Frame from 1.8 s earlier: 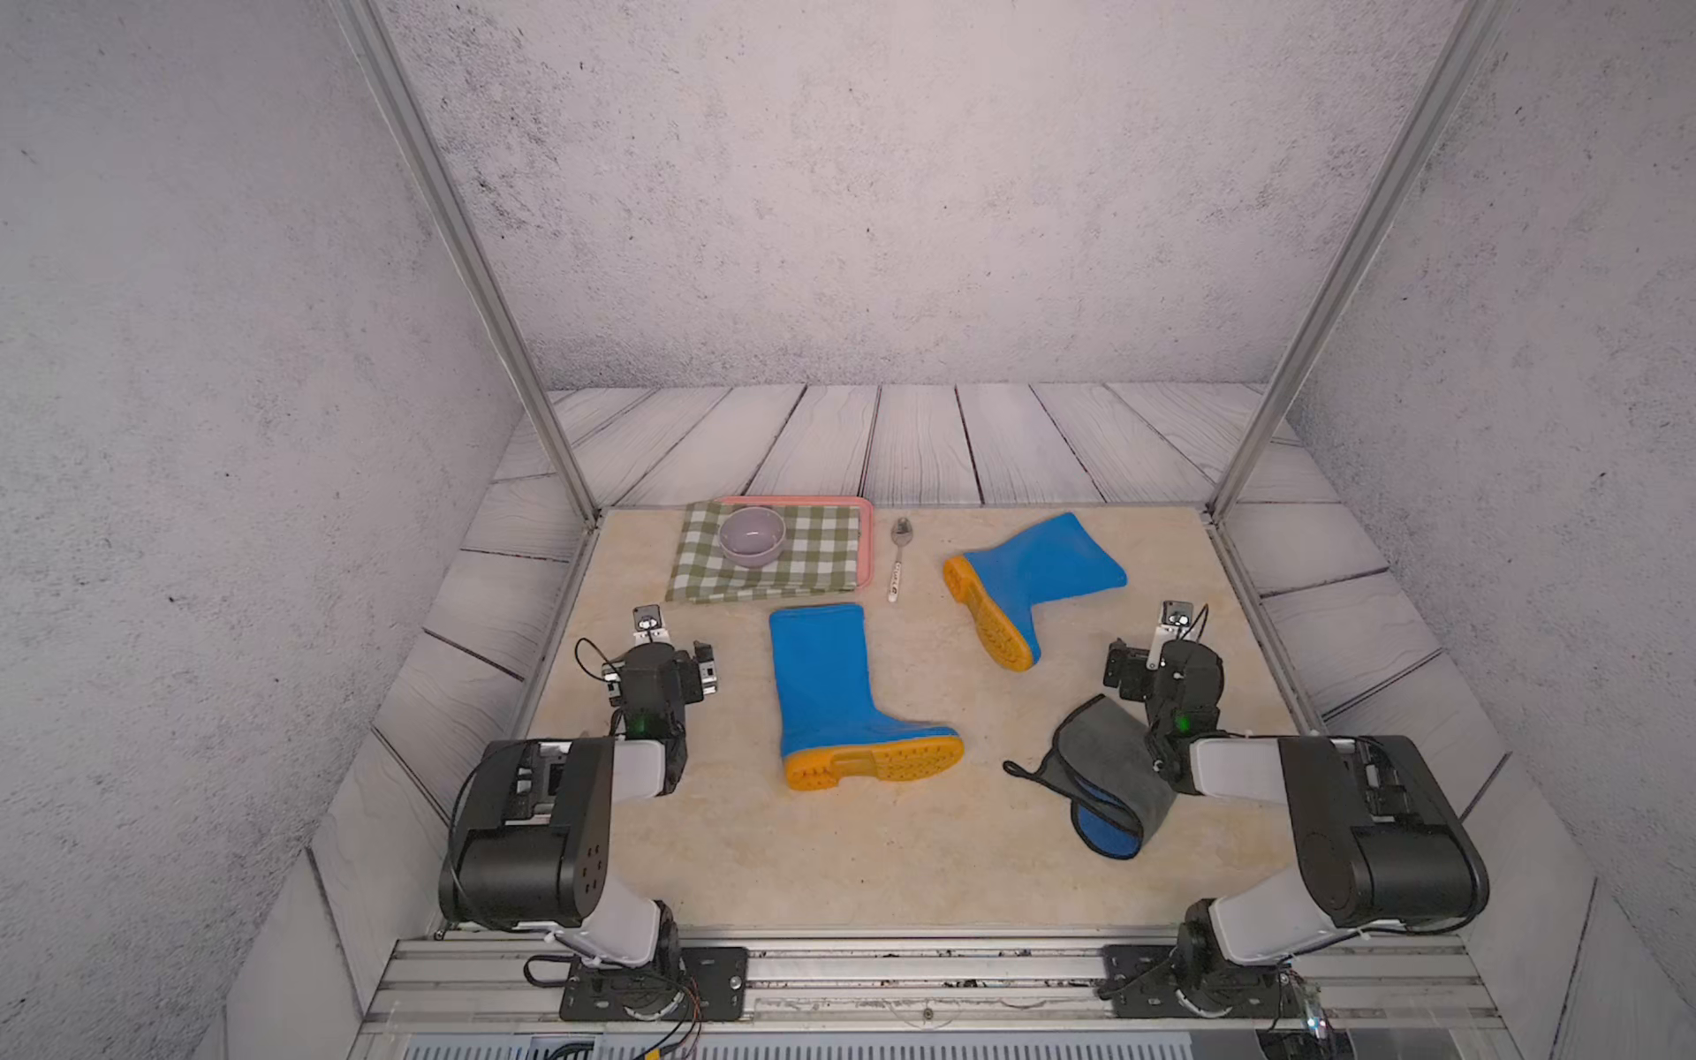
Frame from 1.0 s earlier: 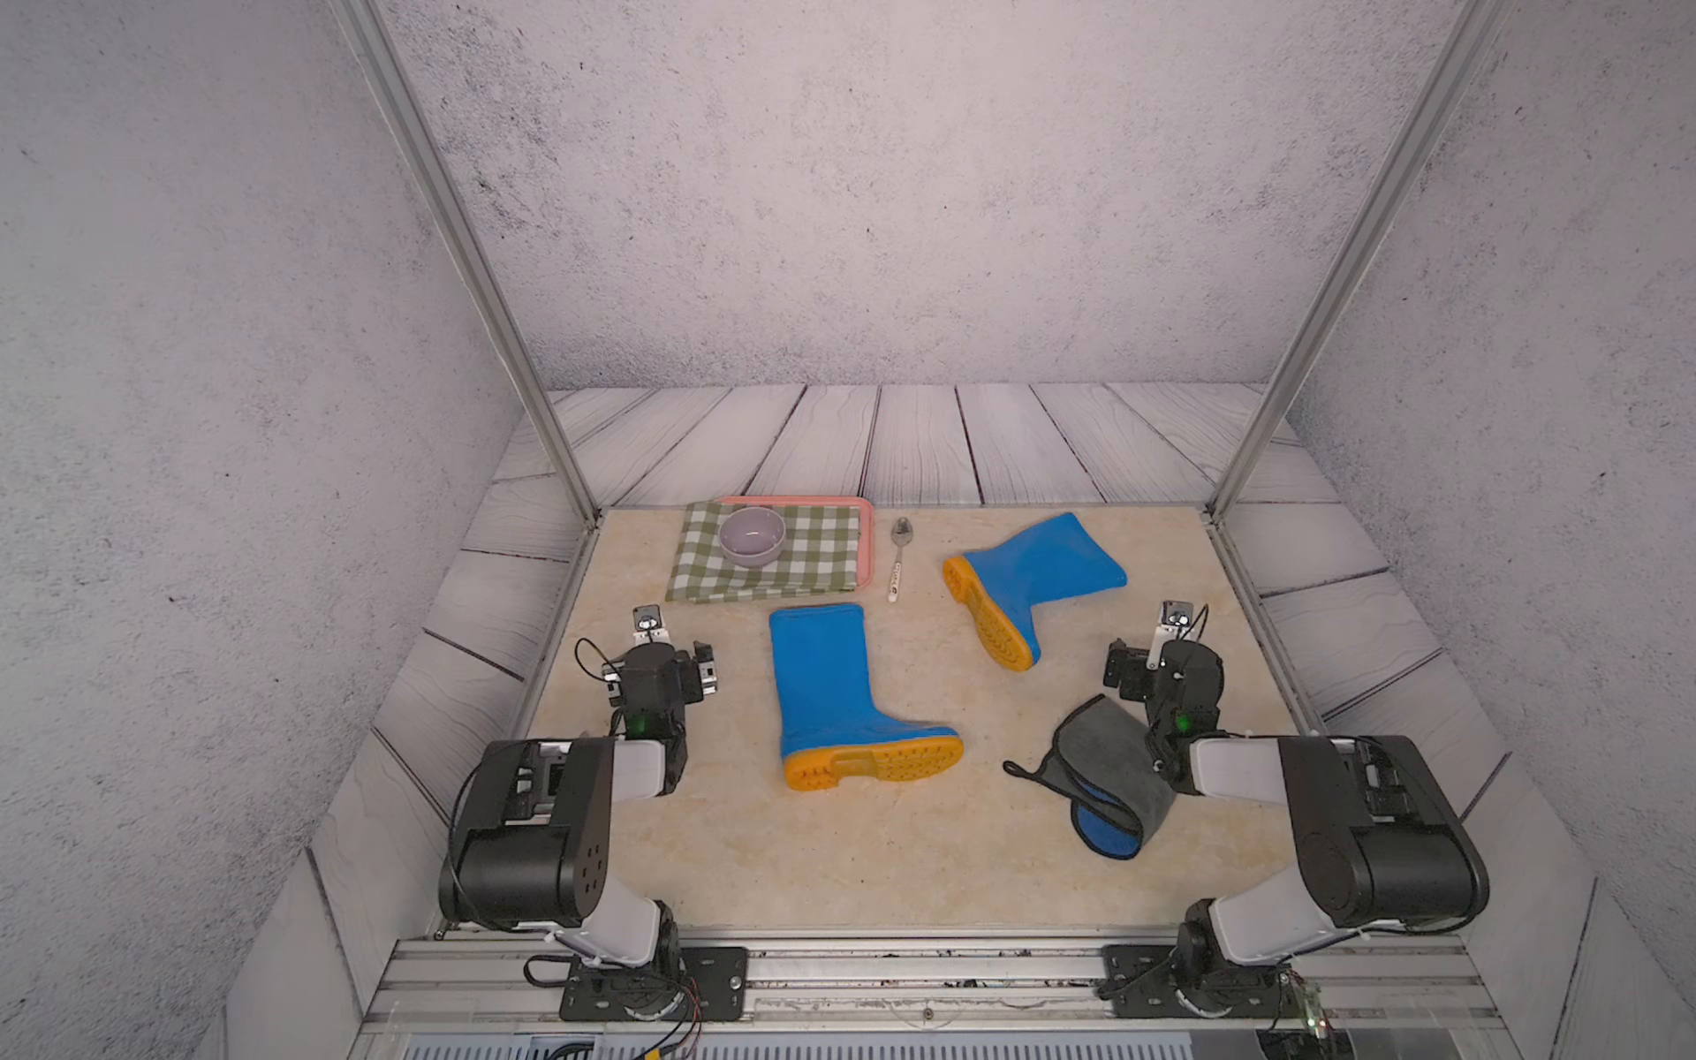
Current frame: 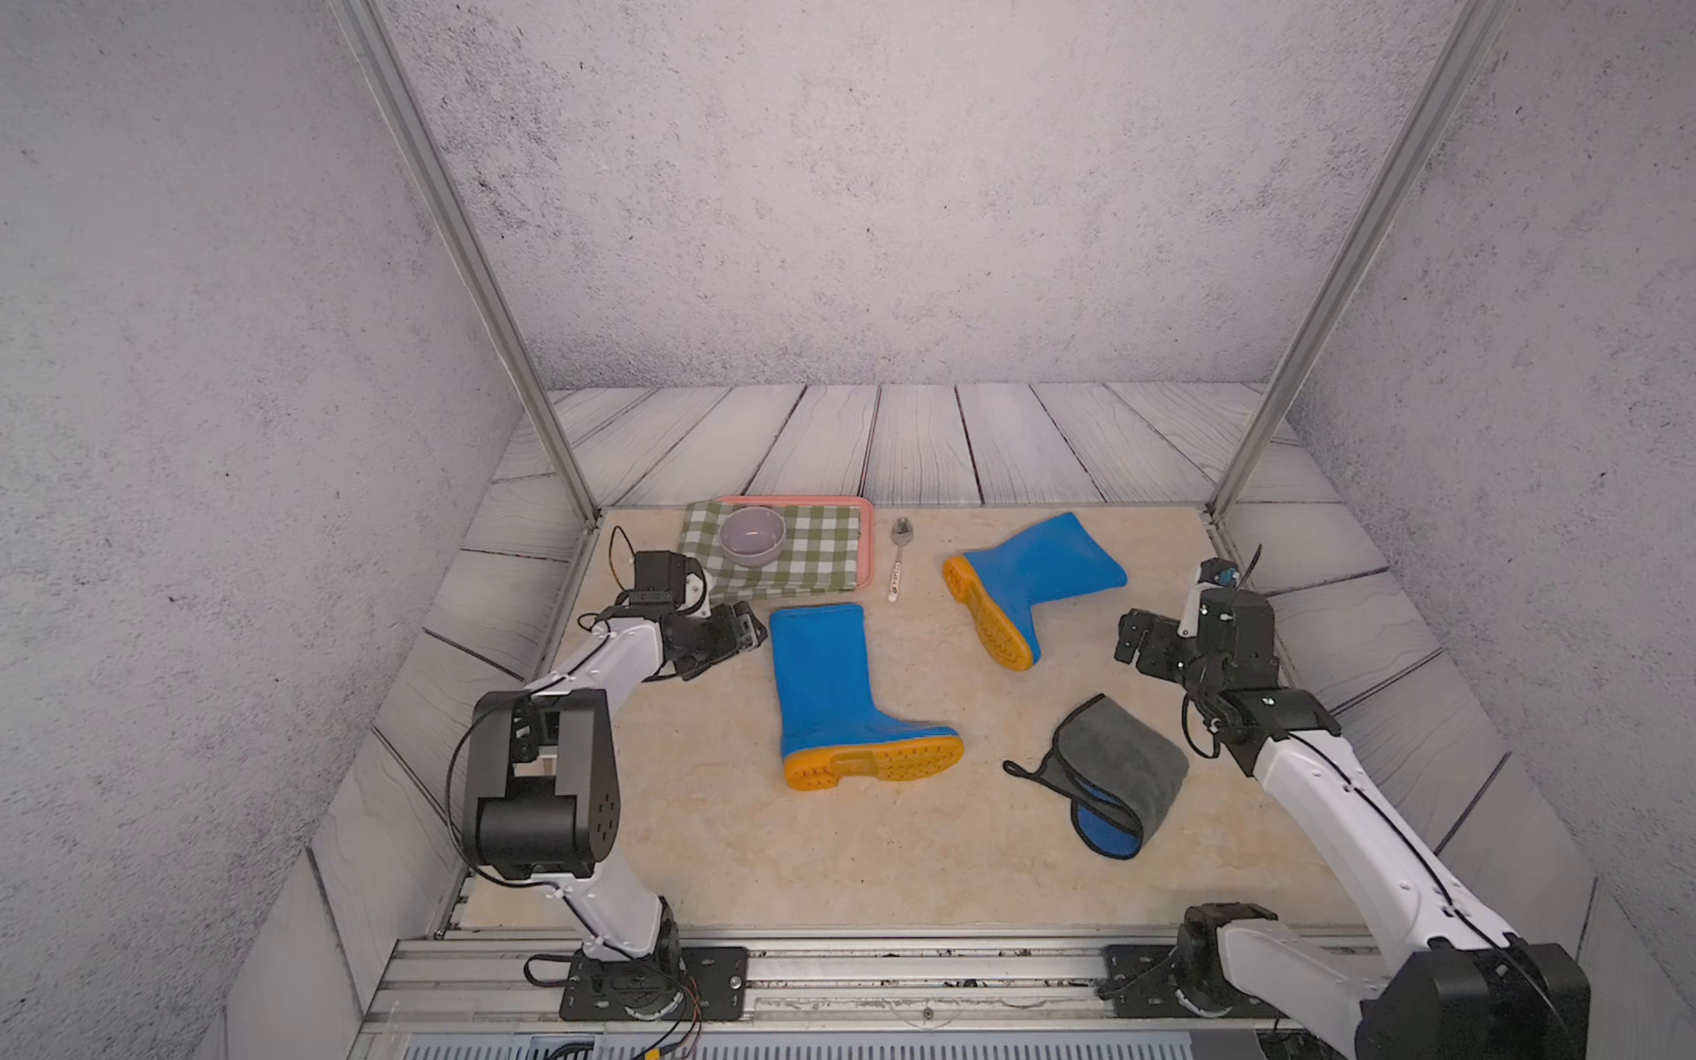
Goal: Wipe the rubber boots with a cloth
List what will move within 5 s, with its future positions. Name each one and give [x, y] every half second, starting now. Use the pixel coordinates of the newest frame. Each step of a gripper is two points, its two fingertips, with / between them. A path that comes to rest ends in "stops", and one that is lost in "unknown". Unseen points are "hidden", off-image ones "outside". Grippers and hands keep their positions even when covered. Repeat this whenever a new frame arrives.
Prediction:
blue rubber boot with orange sole: [845, 708] [845, 708] [852, 722] [881, 730] [902, 729] [904, 729] [904, 729] [897, 731] [889, 734] [863, 753] [849, 757]
grey and blue cloth: [1110, 774] [1110, 774] [1110, 774] [1110, 774] [1110, 774] [1110, 774] [1108, 770] [1106, 765] [1103, 761] [1040, 759] [986, 729]
robot's left gripper: [721, 654]/[765, 633] [760, 712]/[793, 682] [797, 765]/[830, 737] [843, 798]/[880, 771] [851, 787]/[889, 755] [752, 734]/[800, 694] [789, 676]/[830, 649] [810, 682]/[838, 664] [809, 685]/[810, 684] [762, 752]/[763, 750] [750, 764]/[751, 762]
robot's right gripper: [1124, 621]/[1193, 640] [1105, 681]/[1172, 700] [1097, 700]/[1161, 717] [1104, 731]/[1177, 759] [1114, 757]/[1191, 791] [1092, 757]/[1163, 788] [1089, 760]/[1143, 780] [1103, 766]/[1119, 771] [1101, 773]/[1110, 776] [1026, 778]/[1035, 779] [961, 716]/[970, 716]

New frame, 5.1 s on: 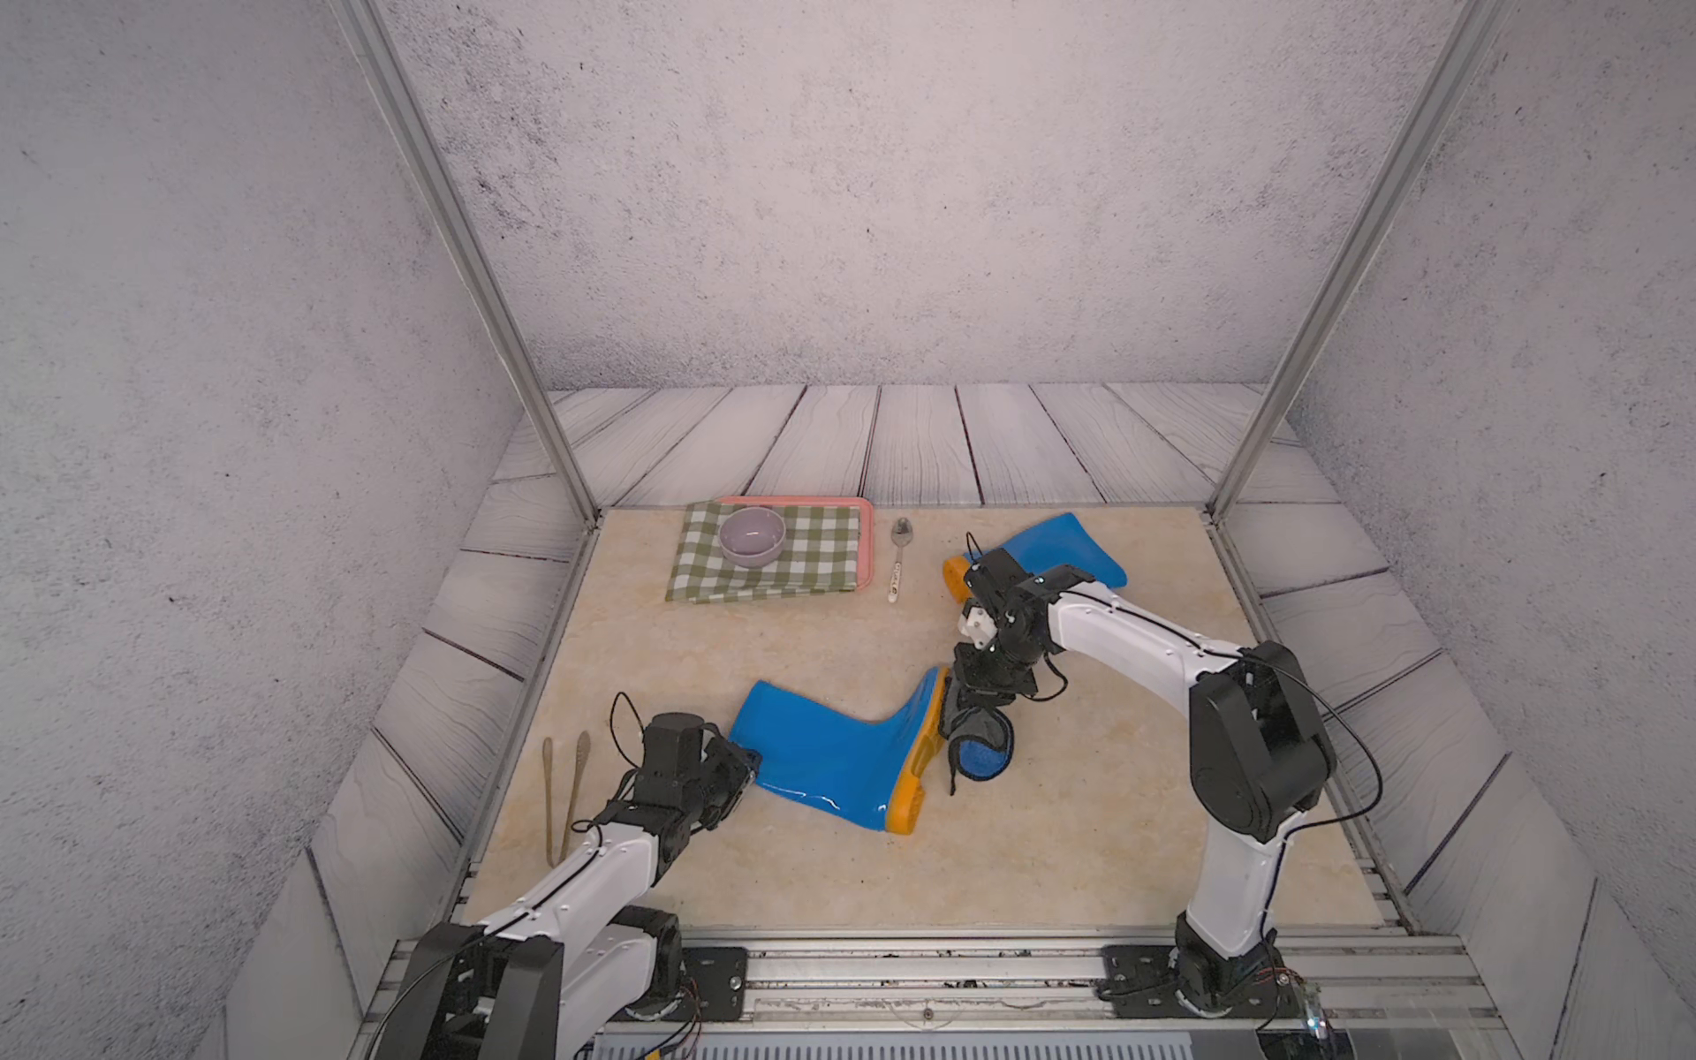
blue rubber boot with orange sole: [848, 755] [827, 726] [826, 725] [825, 724] [825, 723] [826, 723] [836, 724] [860, 725] [874, 726] stops
grey and blue cloth: [980, 718] [959, 662] [975, 661] [990, 660] [998, 661] [1000, 662] [1001, 659] [998, 651] [994, 647] [986, 652] [978, 660]
robot's left gripper: [751, 769]/[759, 756] [727, 752]/[766, 713] [697, 719]/[734, 684] [706, 731]/[736, 705] [746, 726]/[764, 713] [722, 719]/[767, 692] [685, 767]/[725, 735] [750, 744]/[773, 723] [752, 780]/[787, 745] [726, 750]/[767, 716] [757, 733]/[785, 711]
robot's right gripper: [957, 707]/[965, 708] [944, 653]/[952, 652] [977, 621]/[986, 620] [987, 653]/[996, 652] [990, 649]/[999, 648] [993, 651]/[1001, 650] [996, 656]/[1005, 655] [994, 646]/[1003, 645] [986, 637]/[995, 636] [979, 643]/[988, 642] [972, 651]/[981, 650]

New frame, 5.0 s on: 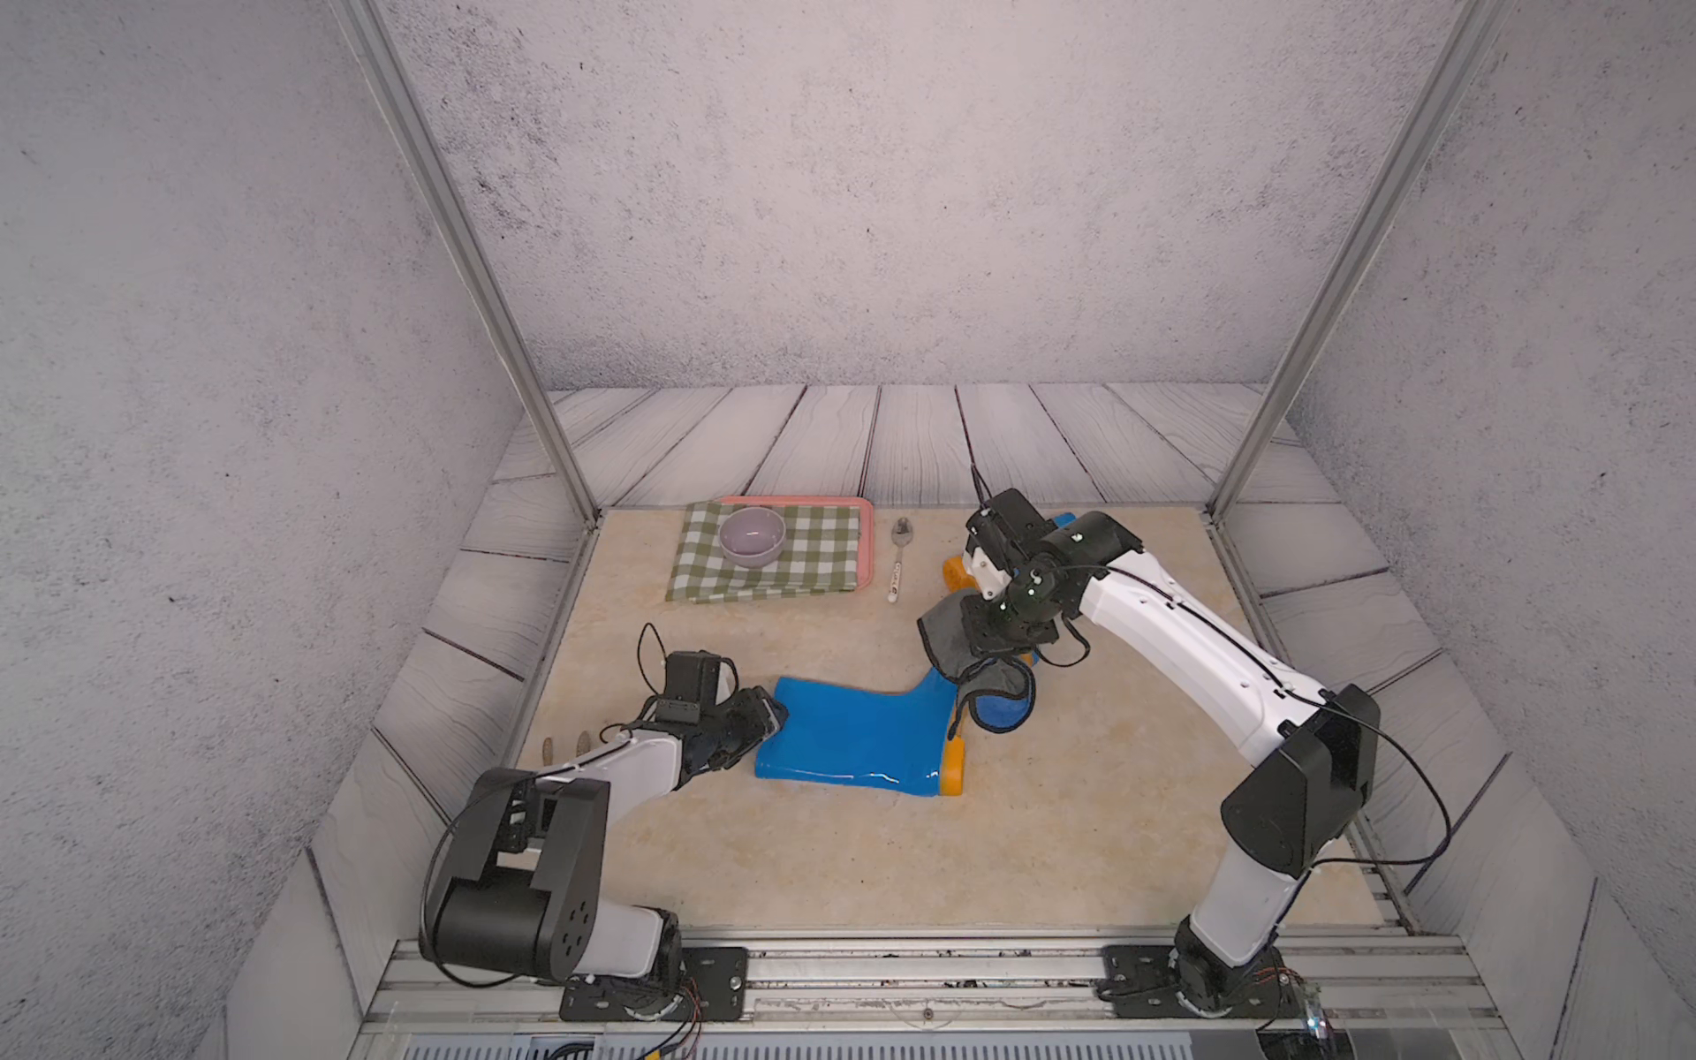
grey and blue cloth: [978, 660] [900, 674] [850, 697] [862, 714] [934, 719] [865, 737] [868, 750] [890, 738] [852, 767] [924, 796] [941, 748]
robot's left gripper: [757, 733]/[785, 711] [789, 718]/[791, 716] [791, 717]/[792, 715] [788, 718]/[789, 716] [793, 723]/[795, 722] [793, 725]/[795, 723] [791, 728]/[792, 726] stops
robot's right gripper: [972, 651]/[981, 650] [881, 671]/[889, 668] [808, 700]/[816, 698] [872, 729]/[880, 726] [945, 712]/[953, 710] [823, 721]/[831, 717] [867, 757]/[875, 752] [911, 726]/[919, 722] [833, 769]/[840, 763] [936, 793]/[944, 787] [938, 763]/[946, 757]

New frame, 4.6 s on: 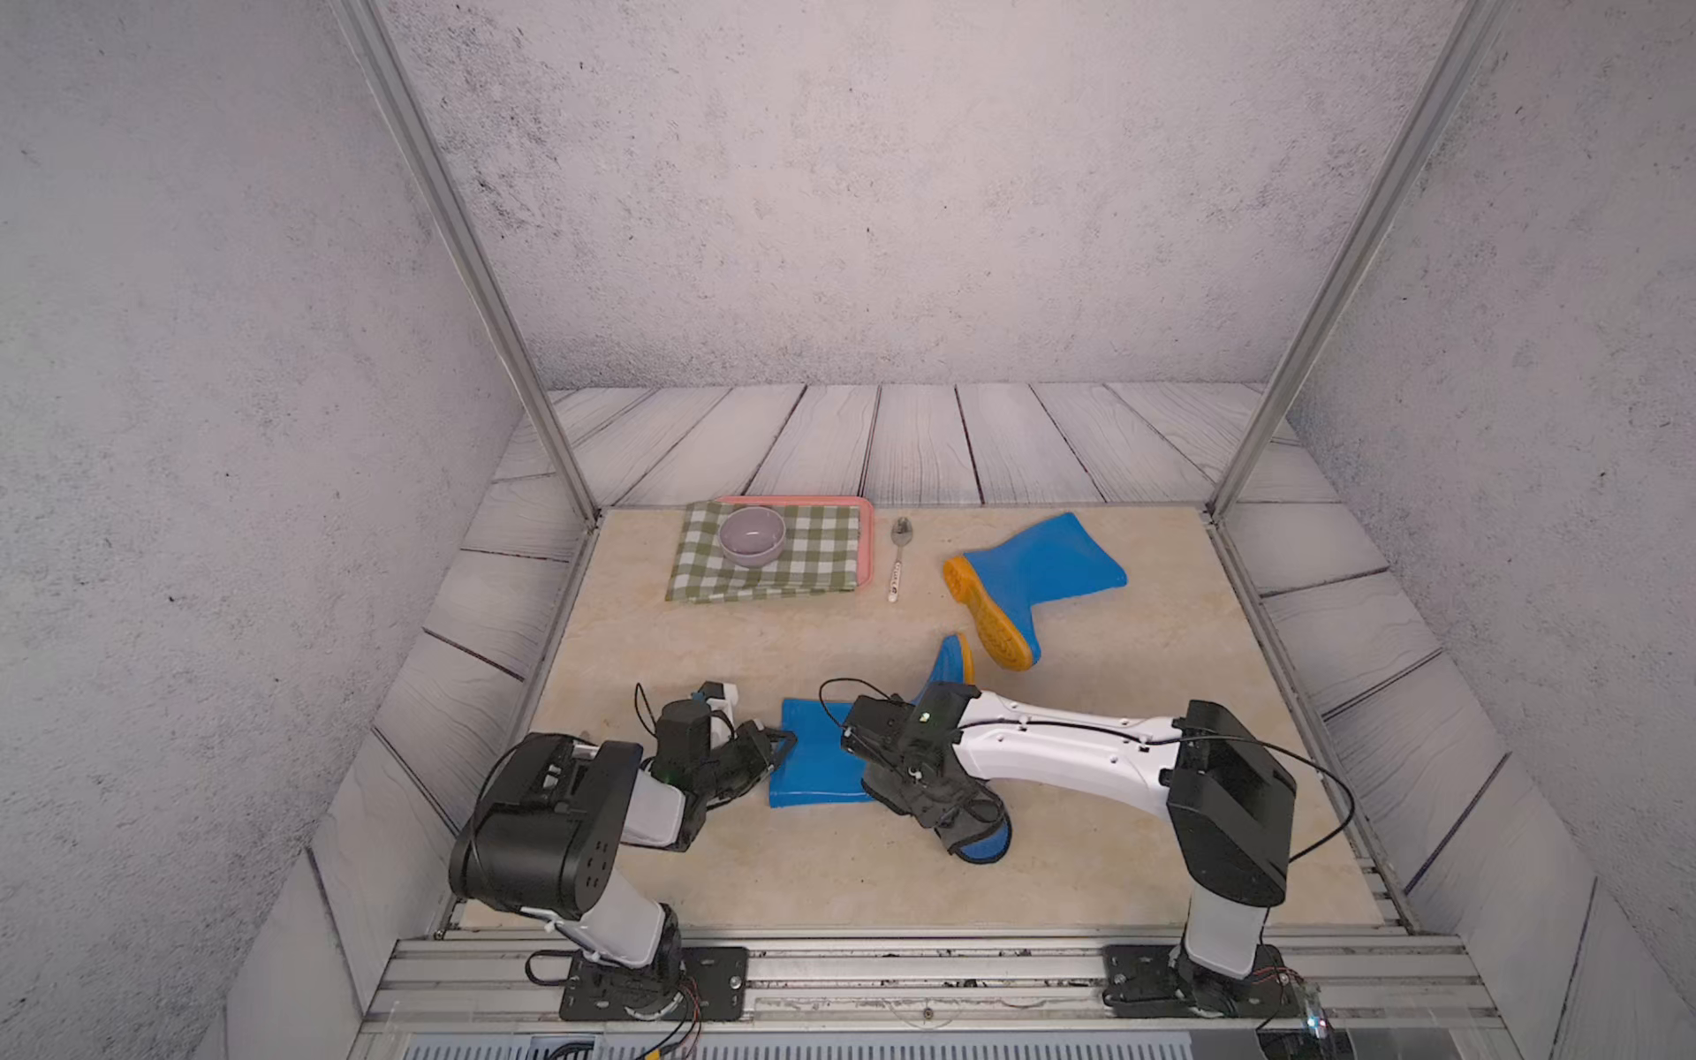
blue rubber boot with orange sole: [885, 742] [885, 742] [885, 742] [885, 742] [886, 746] [888, 755] [888, 755] [888, 753] [883, 743] [860, 733] [782, 708]
grey and blue cloth: [943, 800] [940, 735] [937, 670] [933, 628] [935, 641] [946, 669] [941, 705] [926, 756] [928, 785] [1022, 749] [1089, 747]
robot's left gripper: [789, 739]/[791, 738] [790, 740]/[792, 739] [792, 740]/[793, 739] [795, 739]/[797, 738] [797, 737]/[798, 735] [798, 735]/[800, 734] [798, 735]/[799, 733] [798, 734]/[799, 733] [797, 734]/[799, 733] [782, 703]/[784, 702] [738, 648]/[740, 647]
robot's right gripper: [947, 793]/[955, 787] [927, 749]/[935, 744] [938, 673]/[945, 670] [933, 626]/[940, 624] [934, 643]/[942, 641] [949, 676]/[957, 673] [940, 713]/[948, 709] [924, 765]/[932, 761] [909, 793]/[917, 788] [1022, 733]/[1031, 731] [1087, 744]/[1096, 745]

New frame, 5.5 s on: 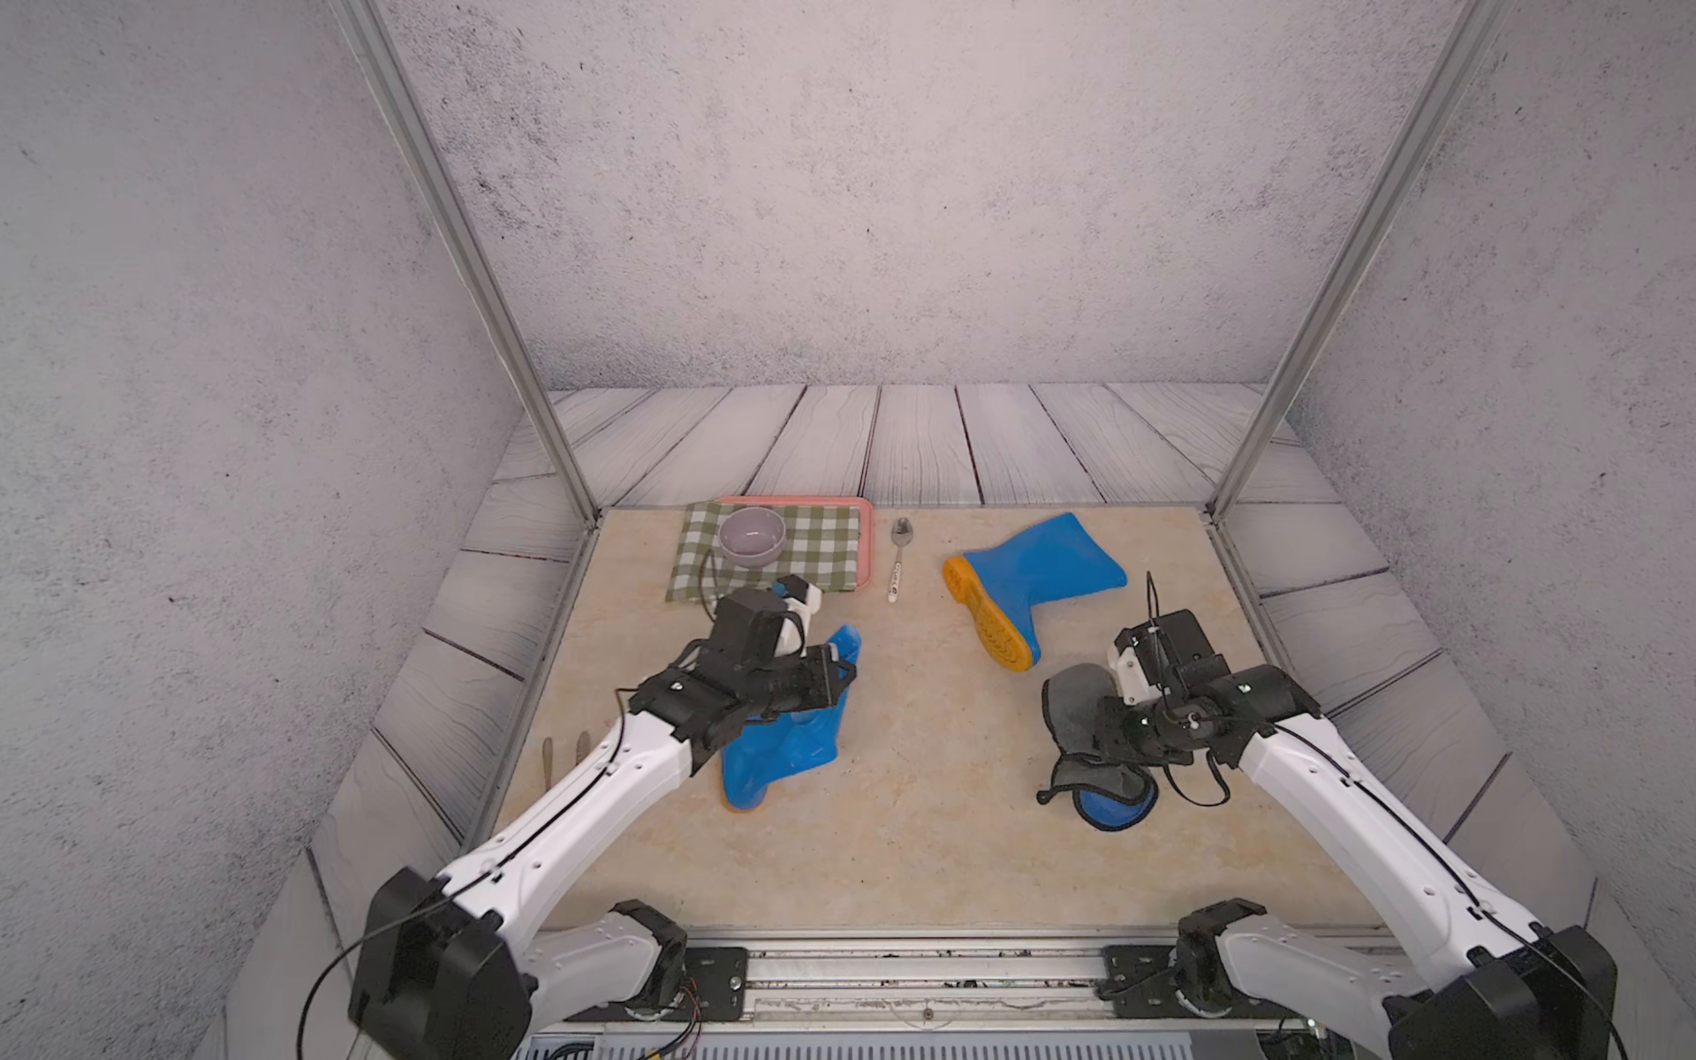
blue rubber boot with orange sole: [784, 721] [877, 726] [890, 726] stops
grey and blue cloth: [1100, 745] [1108, 739] [1108, 724] [1063, 694] [946, 660] [851, 678] [856, 713] [893, 713] [969, 707] [976, 716] [937, 735]
robot's left gripper: [848, 670]/[851, 670] [968, 692]/[971, 692] [958, 701]/[991, 697] [795, 685]/[822, 679] [784, 705]/[798, 701] [798, 695]/[809, 692] [797, 695]/[806, 692] stops
robot's right gripper: [1096, 741]/[1105, 743] [1107, 737]/[1116, 739] [1110, 721]/[1119, 723] [1062, 697]/[1071, 698] [941, 660]/[949, 659] [850, 677]/[858, 675] [841, 707]/[849, 705] [884, 720]/[891, 718] [976, 723]/[983, 722] [930, 674]/[938, 672] [860, 746]/[868, 742]

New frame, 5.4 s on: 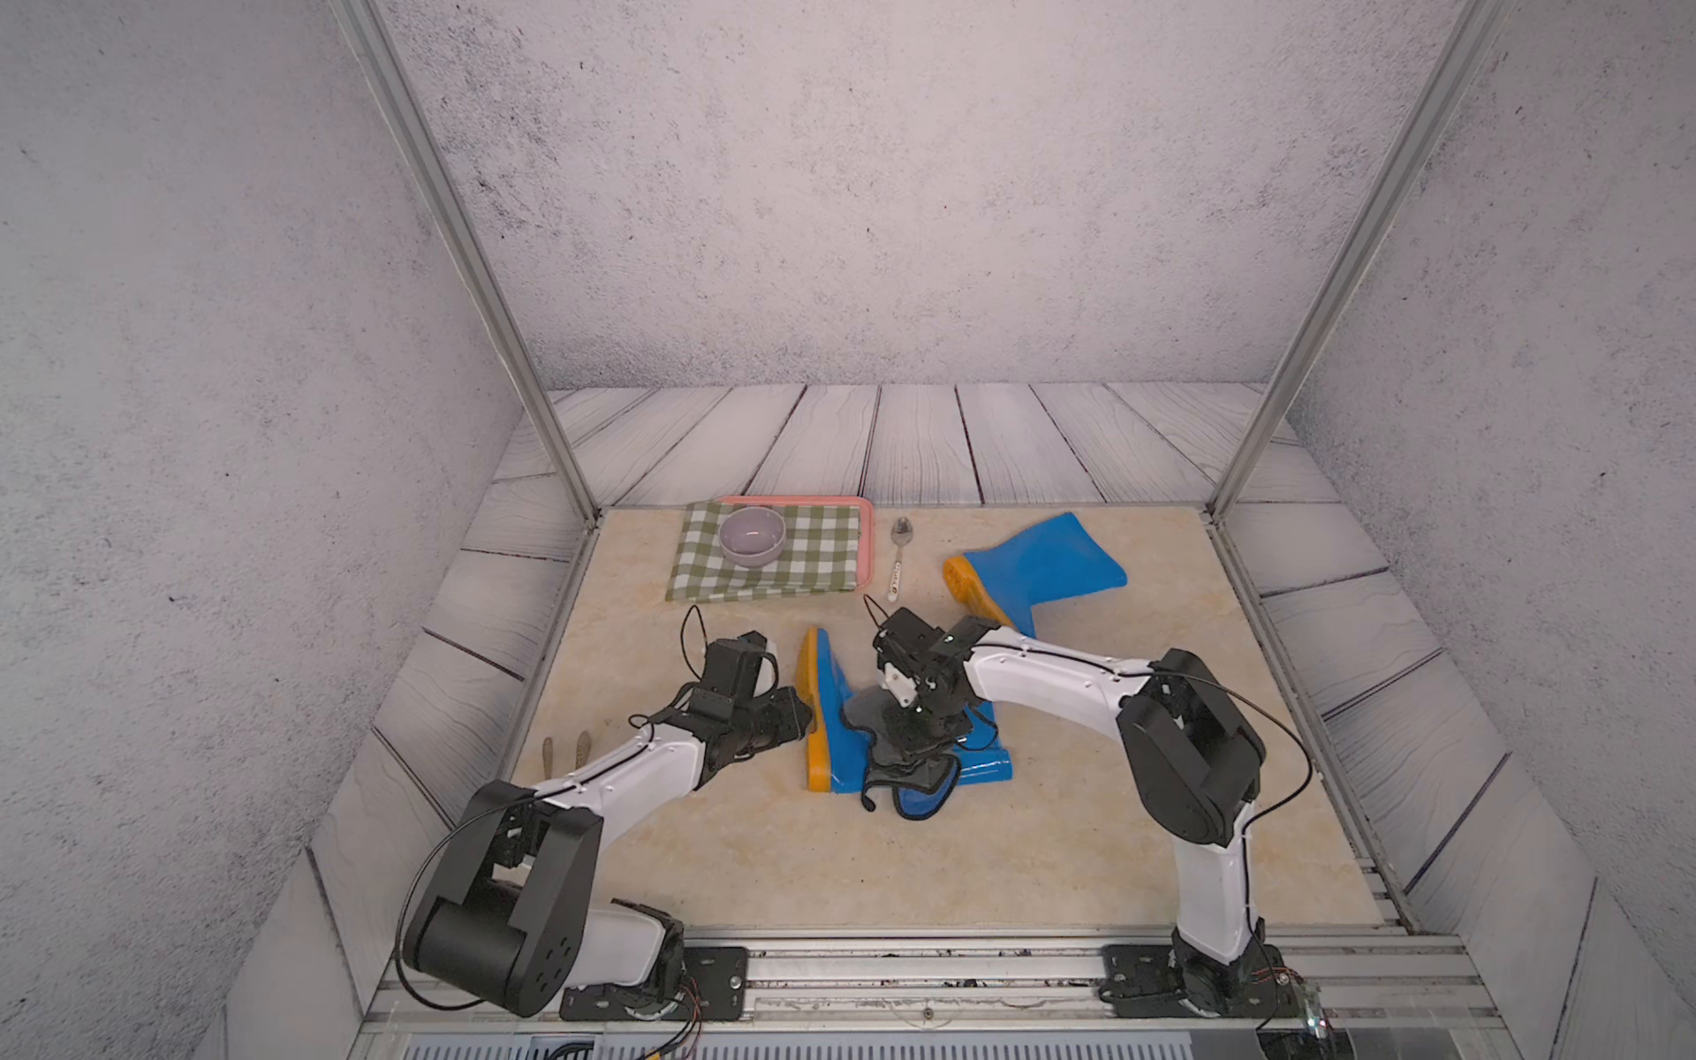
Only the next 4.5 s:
blue rubber boot with orange sole: [893, 726] [975, 742] stops
grey and blue cloth: [906, 750] [1004, 747] [1004, 747] [1002, 745] [991, 741] [1023, 750] [1046, 750] [990, 765] [976, 788] [1033, 794]
robot's left gripper: [800, 717]/[810, 714] [801, 724]/[819, 718] [874, 702]/[900, 699] [890, 699]/[911, 698] [890, 684]/[904, 686] stops
robot's right gripper: [907, 757]/[914, 754] [1004, 758]/[1013, 757] [1003, 757]/[1011, 756] [1001, 754]/[1010, 753] [998, 743]/[1006, 742] [1014, 760]/[1023, 759] [1074, 767]/[1083, 768] [953, 756]/[962, 753] [970, 784]/[978, 780] [1038, 795]/[1047, 795]

